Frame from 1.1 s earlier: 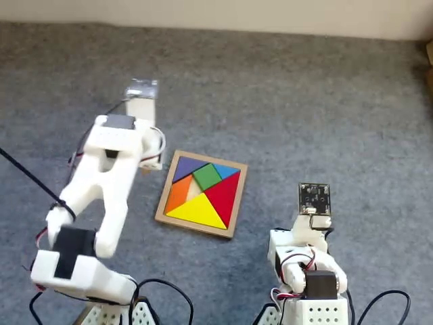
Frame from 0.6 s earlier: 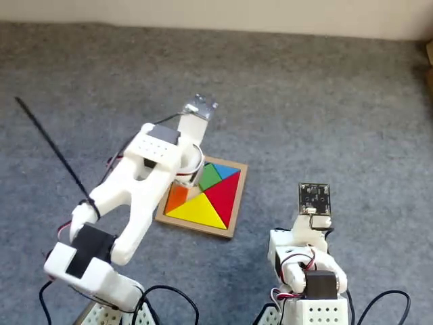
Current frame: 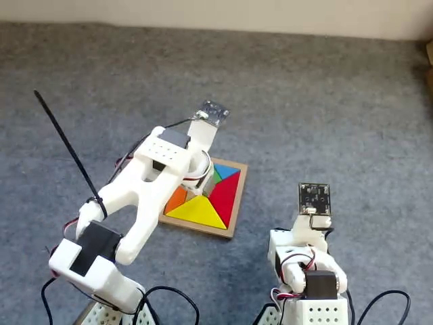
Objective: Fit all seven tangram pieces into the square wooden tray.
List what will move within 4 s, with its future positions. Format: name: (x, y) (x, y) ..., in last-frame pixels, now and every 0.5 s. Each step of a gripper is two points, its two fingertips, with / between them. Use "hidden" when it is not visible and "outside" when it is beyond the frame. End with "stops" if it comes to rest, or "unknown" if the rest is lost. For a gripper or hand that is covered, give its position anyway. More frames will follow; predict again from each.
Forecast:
left gripper: (186, 186)/(199, 192) (177, 183)/(191, 189) (163, 189)/(178, 194) (149, 202)/(164, 207) (138, 212)/(153, 216) (128, 220)/(142, 223) (123, 228)/(135, 230) (125, 235)/(132, 236) (126, 240)/(131, 240)

